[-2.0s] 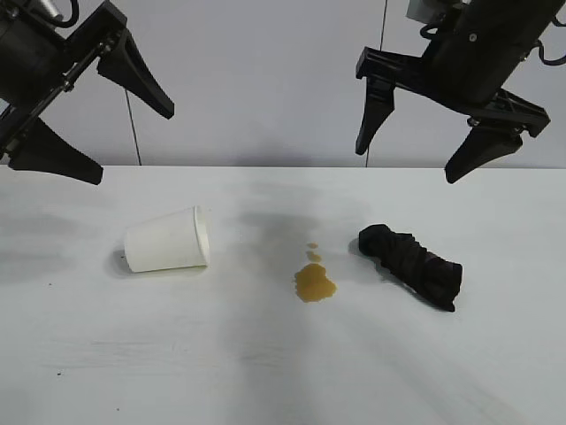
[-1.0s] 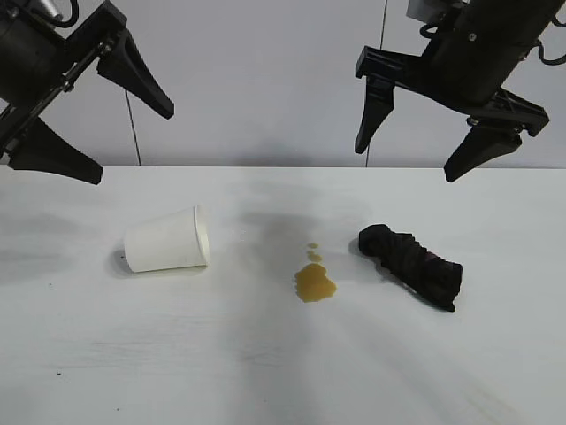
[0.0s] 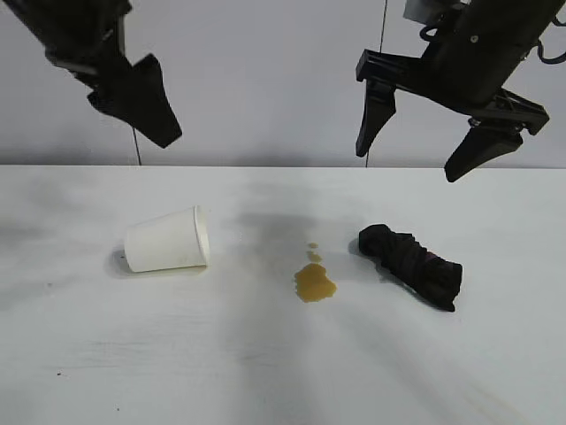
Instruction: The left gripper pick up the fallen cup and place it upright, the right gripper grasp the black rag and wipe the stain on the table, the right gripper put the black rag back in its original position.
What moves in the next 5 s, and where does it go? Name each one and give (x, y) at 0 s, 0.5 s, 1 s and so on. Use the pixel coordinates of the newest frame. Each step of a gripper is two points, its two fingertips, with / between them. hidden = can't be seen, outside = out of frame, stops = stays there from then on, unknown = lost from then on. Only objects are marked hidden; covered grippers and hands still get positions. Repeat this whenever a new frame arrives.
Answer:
white paper cup: (168, 241) (168, 241) (168, 241) (164, 244) (167, 248) (193, 177) (181, 175) (186, 207) (191, 245) (189, 271) (189, 271)
robot's left gripper: (151, 115)/(176, 139) (177, 188)/(189, 227) (187, 225)/(199, 265) (191, 254)/(201, 291) (193, 263)/(199, 287) (222, 188)/(235, 205) (216, 161)/(224, 173) (219, 169)/(224, 187) (224, 236)/(225, 257) (223, 240)/(226, 276) (201, 177)/(219, 186)

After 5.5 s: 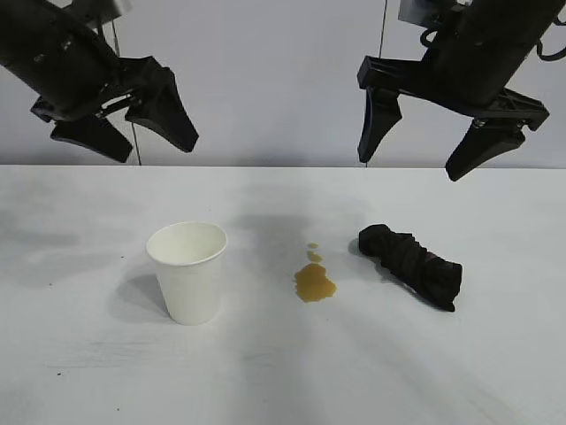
black rag: (413, 265) (413, 265) (414, 266) (396, 230) (317, 251) (324, 274) (354, 249) (306, 267) (290, 274) (334, 243) (343, 251)
robot's left gripper: (150, 163)/(193, 154) (137, 179)/(182, 169) stops
robot's right gripper: (380, 164)/(435, 175) (398, 204)/(447, 205) (397, 271)/(427, 270) (387, 239)/(396, 241) (311, 246)/(320, 247) (316, 279)/(325, 279) (350, 250)/(358, 251) (294, 267)/(303, 268) (270, 289)/(279, 288) (334, 253)/(342, 254) (317, 268)/(325, 268)

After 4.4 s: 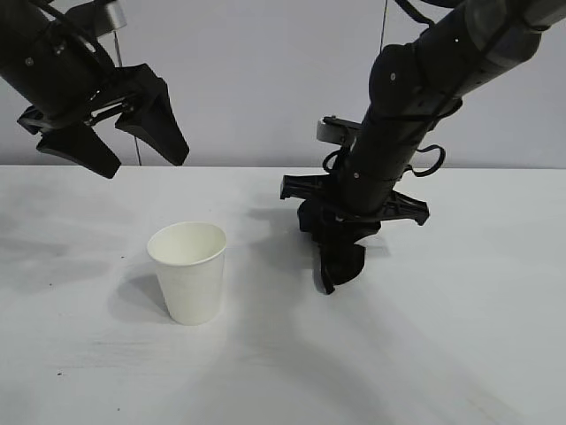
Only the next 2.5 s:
black rag: (333, 243) (339, 250) (370, 261) (395, 272) (403, 275) (403, 275)
robot's right gripper: (325, 256)/(333, 257) (326, 261)/(334, 261) (338, 271)/(347, 270) (364, 216)/(418, 221) (385, 164)/(439, 182) (382, 165)/(436, 183)

